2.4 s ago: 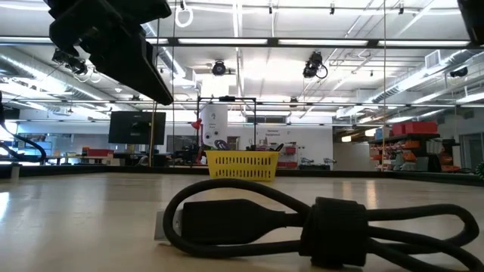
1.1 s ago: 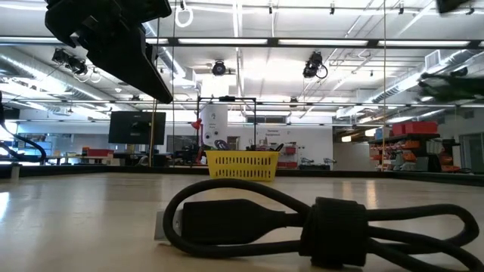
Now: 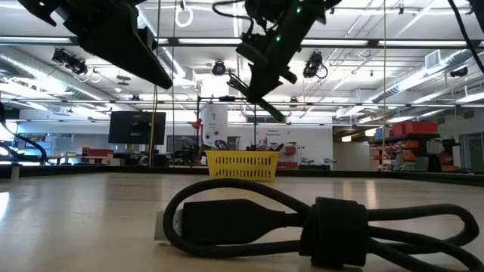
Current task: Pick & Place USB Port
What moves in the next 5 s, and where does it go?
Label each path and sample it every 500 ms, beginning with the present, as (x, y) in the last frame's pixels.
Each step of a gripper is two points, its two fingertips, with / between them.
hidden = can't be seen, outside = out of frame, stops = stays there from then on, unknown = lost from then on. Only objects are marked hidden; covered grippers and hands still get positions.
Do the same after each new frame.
green bundled cable: (256, 98) (253, 113) (250, 128) (247, 139) (245, 148) (244, 154) stops
red bundled cable: hidden hidden hidden hidden hidden hidden hidden hidden hidden (79, 167) (129, 27)
robot's left gripper: (169, 87)/(165, 85) (191, 67)/(189, 67) (201, 73)/(200, 73) (200, 74)/(199, 73) (200, 75)/(198, 75) (122, 100)/(109, 96) outside outside outside (1, 190)/outside (133, 28)/(134, 28)
robot's right gripper: (249, 102)/(249, 102) (246, 102)/(246, 102) (243, 130)/(244, 131) (242, 142)/(243, 142) (240, 139)/(247, 142) (222, 62)/(225, 70) (222, 56)/(226, 63) (222, 56)/(226, 63) (222, 57)/(226, 63) (219, 50)/(223, 58) (228, 63)/(230, 69)

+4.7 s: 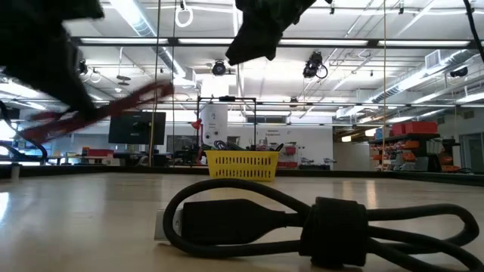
red bundled cable: (97, 113) (133, 23) (144, 17) (162, 16) (197, 21) (212, 40) (240, 76) (261, 109) (266, 123) (265, 126) (264, 130)
robot's left gripper: (92, 118)/(91, 119) (138, 15)/(138, 15) (145, 15)/(146, 15) (169, 12)/(170, 12) (200, 13)/(201, 13) (191, 17)/(193, 18) (169, 61)/(169, 60) (181, 95)/(181, 96) (192, 102)/(191, 103) stops
robot's right gripper: (227, 56)/(229, 63) (214, 51)/(216, 57) outside/(193, 7) outside outside (199, 23)/(199, 23) (230, 71)/(230, 71) (252, 104)/(252, 104) (256, 122)/(256, 122) (254, 127)/(254, 127) (250, 113)/(250, 113)

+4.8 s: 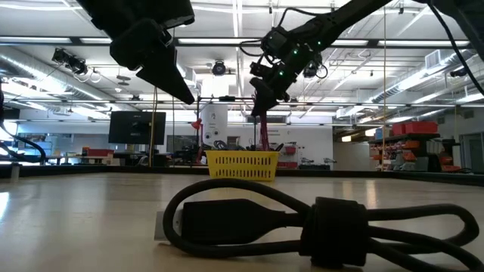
red bundled cable: (264, 128) (264, 132) (260, 136) (261, 136) (261, 136) (260, 135) (259, 134) (259, 134) (257, 134) (251, 134) (236, 139)
robot's right gripper: (251, 116)/(251, 116) (251, 127)/(251, 127) (248, 138)/(249, 138) (247, 137)/(249, 137) (246, 136)/(251, 136) (246, 136)/(252, 136) (245, 121)/(251, 121) (244, 124)/(250, 125) (239, 134)/(245, 134) (232, 120)/(241, 121) (238, 124)/(246, 123)

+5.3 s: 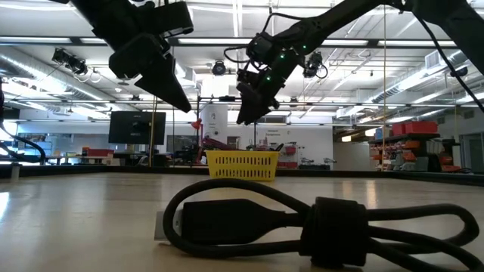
black looped cable: hidden hidden hidden hidden hidden hidden hidden hidden (464, 82) (396, 5) hidden
robot's left gripper: (189, 110)/(189, 111) (172, 120)/(171, 121) (147, 120)/(144, 122) (132, 114)/(129, 115) (128, 84)/(123, 82) (119, 78)/(112, 75) (119, 78)/(113, 75) (119, 77)/(113, 75) (124, 74)/(119, 72) (173, 13)/(171, 9) outside
robot's right gripper: (237, 123)/(244, 124) (235, 118)/(236, 126) (250, 86)/(246, 102) outside/(354, 56) outside/(473, 63) outside outside outside outside outside outside

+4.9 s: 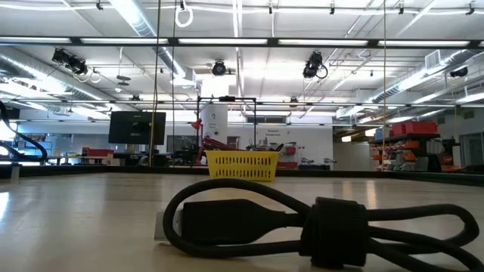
black looped cable: hidden hidden hidden hidden hidden (214, 79) (215, 92) (235, 119) (238, 131) (240, 137) (238, 147)
robot's left gripper: outside outside outside outside outside (215, 93)/(215, 93) (212, 106)/(212, 106) (232, 128)/(232, 128) (232, 141)/(232, 141) (233, 142)/(234, 143) (228, 138)/(231, 140)
robot's right gripper: outside outside outside outside outside outside outside outside outside/(316, 17) (321, 6)/(317, 23) (323, 6)/(318, 24)

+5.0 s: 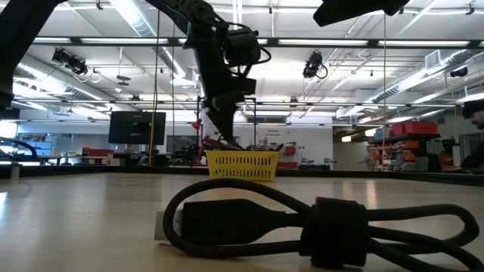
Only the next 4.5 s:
black USB cable with strap: (318, 227) (318, 227) (318, 227) (318, 227) (318, 227) (319, 199) (316, 142) (296, 103) (309, 73) (316, 56)
robot's left gripper: (228, 138)/(231, 140) (190, 102)/(186, 98) outside (170, 120)/(144, 109) (202, 176)/(183, 177) (208, 230)/(205, 232) (263, 129)/(263, 128) (223, 122)/(221, 120) (237, 79)/(236, 76) (242, 68)/(237, 60)
robot's right gripper: (323, 6)/(318, 24) (326, 12)/(323, 34) outside/(323, 27) outside/(323, 8) outside/(323, 10) outside/(332, 12) (352, 2)/(327, 51) (299, 50)/(291, 79) (293, 85)/(287, 106) (294, 109)/(293, 111)

